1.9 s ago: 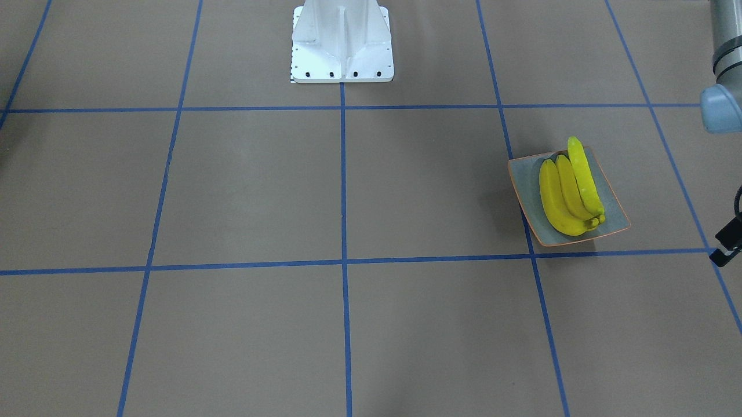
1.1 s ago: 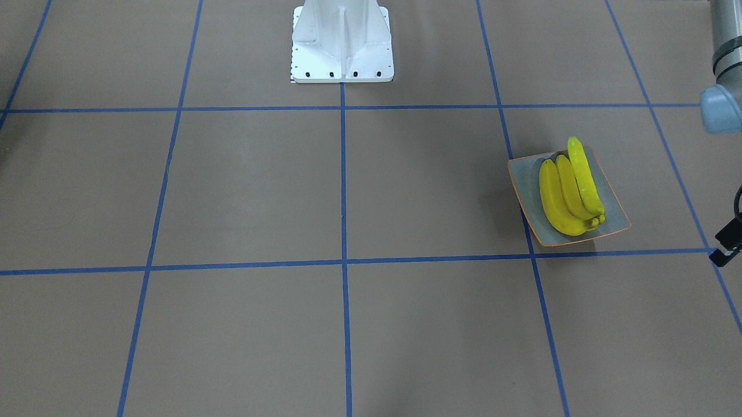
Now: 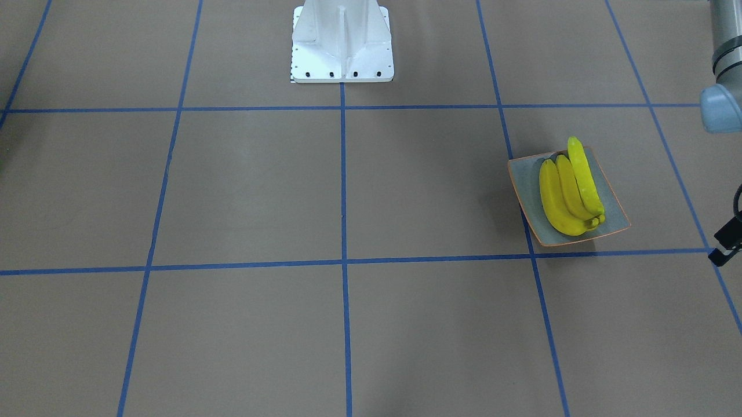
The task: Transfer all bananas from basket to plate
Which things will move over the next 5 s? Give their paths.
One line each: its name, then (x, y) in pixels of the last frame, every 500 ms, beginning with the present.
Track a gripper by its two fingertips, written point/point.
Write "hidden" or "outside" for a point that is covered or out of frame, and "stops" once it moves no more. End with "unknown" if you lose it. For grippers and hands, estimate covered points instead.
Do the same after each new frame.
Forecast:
yellow banana: hidden hidden hidden hidden hidden hidden (187, 225) (241, 213) (288, 199) (309, 188) (310, 184)
robot's left gripper: outside/(715, 263) outside/(715, 263) outside/(712, 262) outside/(704, 262) (717, 262)/(675, 263) (591, 268)/(552, 271) (495, 255)/(455, 254) (416, 230)/(378, 220) (369, 207)/(333, 194) (350, 201)/(312, 186) (343, 208)/(304, 194)
robot's right gripper: outside outside outside outside outside (32, 204)/(15, 212) (140, 183)/(123, 190) (242, 169)/(225, 175) (292, 160)/(275, 166) (307, 149)/(290, 156) (310, 140)/(294, 148)

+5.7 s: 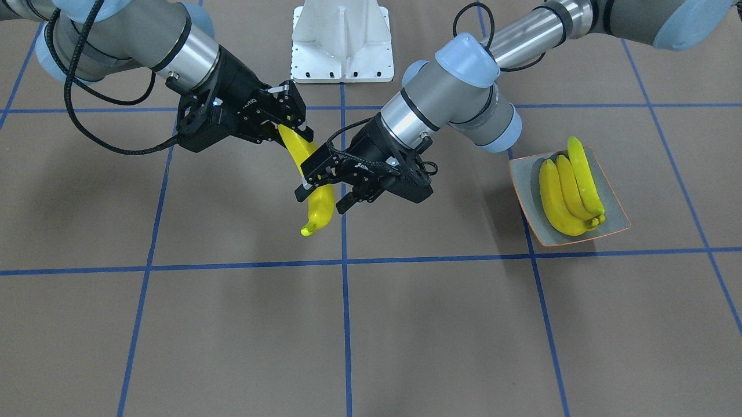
yellow banana: (312, 177) (312, 176) (312, 176) (317, 175) (356, 172) (395, 170) (451, 173) (509, 177) (536, 181) stops
robot's left gripper: (337, 210)/(298, 198) (333, 211)/(300, 201) (323, 210)/(307, 207) (325, 210)/(309, 207) (338, 214)/(322, 211) (400, 208)/(386, 203) (474, 202)/(461, 195) (535, 208)/(523, 201) (551, 220)/(537, 213) stops
robot's right gripper: (311, 138)/(294, 147) (312, 139)/(296, 147) (313, 140)/(295, 149) (320, 134)/(280, 153) (312, 133)/(272, 153) (253, 167)/(212, 183) (198, 196)/(151, 210) (174, 203)/(126, 215) stops

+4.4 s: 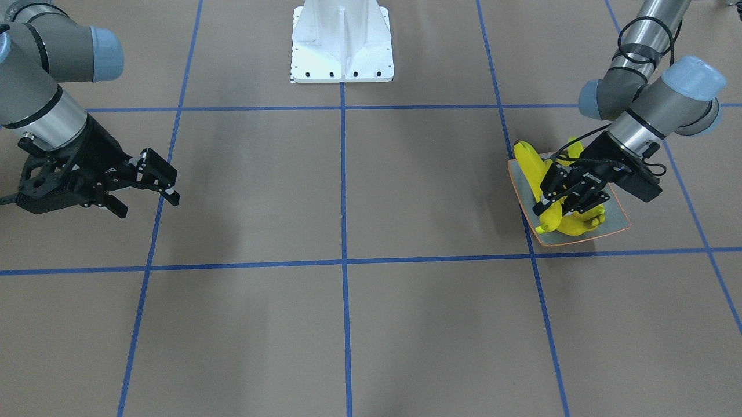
robot's left gripper: (549, 221)/(535, 214) (547, 217)/(533, 210) (547, 216)/(532, 209) (557, 217)/(526, 200) (566, 219)/(533, 200) (628, 241)/(587, 225) outside/(709, 230) outside outside outside outside
robot's right gripper: (176, 203)/(128, 215) (176, 203)/(128, 214) (176, 203)/(128, 214) (175, 203)/(128, 214) (163, 204)/(115, 215) (84, 212)/(33, 222) outside outside outside outside outside

